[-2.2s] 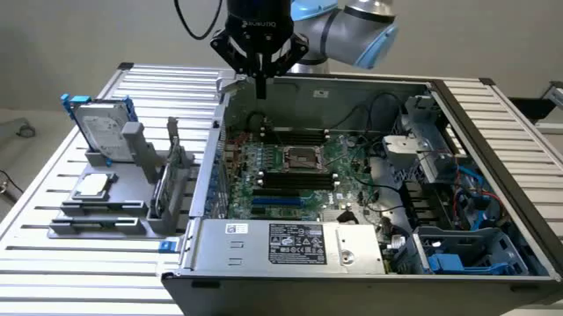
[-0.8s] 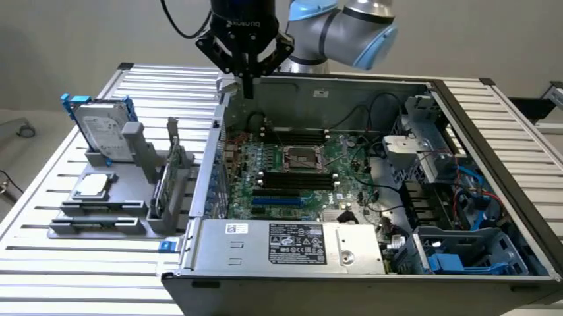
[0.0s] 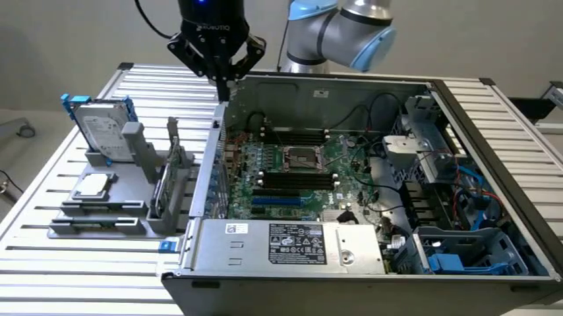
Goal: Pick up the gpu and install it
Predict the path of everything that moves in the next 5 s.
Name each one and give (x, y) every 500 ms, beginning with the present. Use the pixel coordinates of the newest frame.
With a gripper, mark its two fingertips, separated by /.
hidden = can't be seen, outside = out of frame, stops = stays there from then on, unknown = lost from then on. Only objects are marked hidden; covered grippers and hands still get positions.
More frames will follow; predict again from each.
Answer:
gripper: (225, 97)/(225, 97) (210, 100)/(210, 100) (196, 103)/(195, 103) (182, 107)/(182, 107) (172, 109)/(172, 109) (168, 112)/(168, 112) (165, 114)/(164, 114) (161, 115)/(160, 115) (159, 116)/(159, 116) stops

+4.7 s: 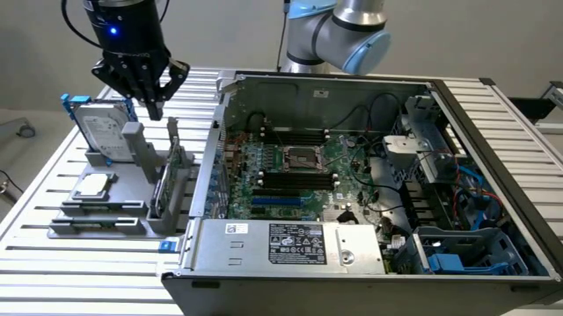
gripper: (157, 118)/(157, 118) (156, 118)/(155, 118) (156, 118)/(155, 118) (156, 118)/(155, 118) (159, 118)/(152, 118) (164, 119)/(147, 118) (164, 125)/(147, 124) (165, 132)/(148, 131) (165, 137)/(149, 136) (166, 142)/(150, 141) (167, 147)/(151, 146)

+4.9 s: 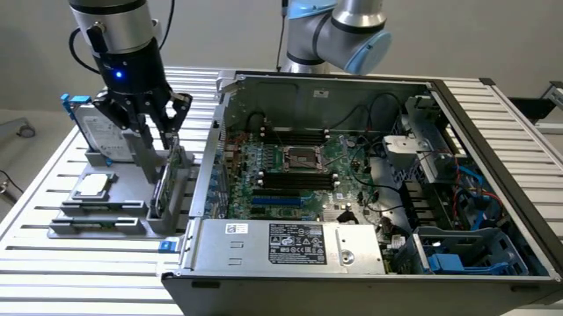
gripper: (167, 146)/(151, 145) (168, 150)/(152, 150) (168, 155)/(152, 155) (169, 159)/(153, 158) (170, 162)/(154, 162) (171, 166)/(155, 165) (172, 169)/(157, 169) (173, 172)/(158, 172) stops

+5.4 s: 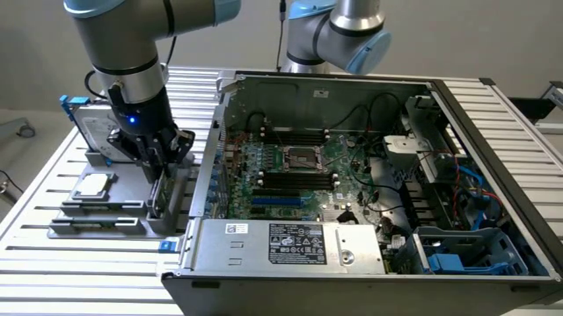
graphics card: (164, 176) (164, 176) (164, 176) (164, 176) (163, 174) (161, 169) (159, 162) (157, 154) (157, 145) (157, 137) (158, 129)
gripper: (168, 173)/(159, 173) (168, 173)/(159, 173) (168, 173)/(159, 173) (168, 173)/(159, 173) (167, 169)/(158, 169) (165, 163)/(156, 162) (163, 155)/(153, 155) (160, 146)/(150, 146) (156, 136)/(146, 136) (153, 126)/(143, 125) (155, 114)/(143, 114)

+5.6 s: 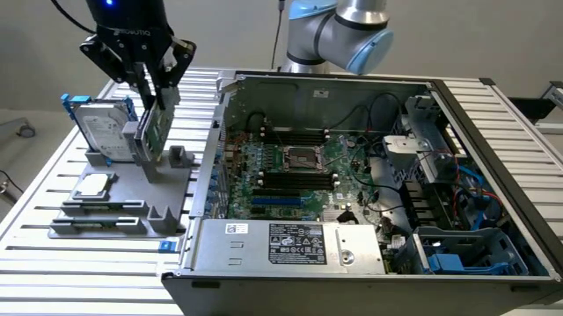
graphics card: (158, 118) (165, 114) (173, 111) (181, 108) (189, 104) (202, 102) (216, 101) (232, 102) (248, 103) (263, 105) (279, 107)
gripper: (162, 106)/(151, 105) (170, 101)/(158, 101) (178, 98)/(166, 97) (186, 94)/(174, 93) (196, 90)/(184, 90) (207, 87)/(196, 87) (223, 86)/(211, 85) (239, 86)/(228, 86) (255, 87)/(244, 86) (271, 91)/(260, 91) (285, 96)/(274, 95)

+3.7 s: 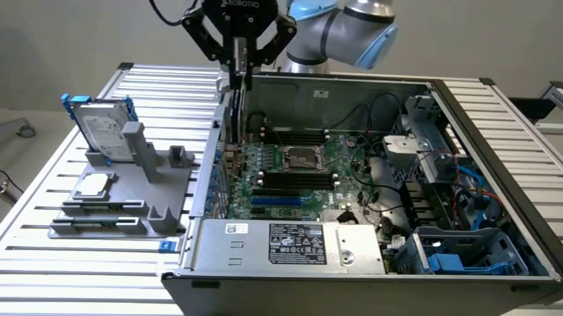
graphics card: (238, 102) (254, 104) (269, 106) (285, 108) (289, 111) (293, 115) (296, 118) stops
gripper: (246, 86)/(234, 86) (262, 88)/(251, 88) (278, 93)/(267, 92) (287, 97)/(277, 97) (292, 101)/(282, 100) (297, 105)/(287, 104) stops

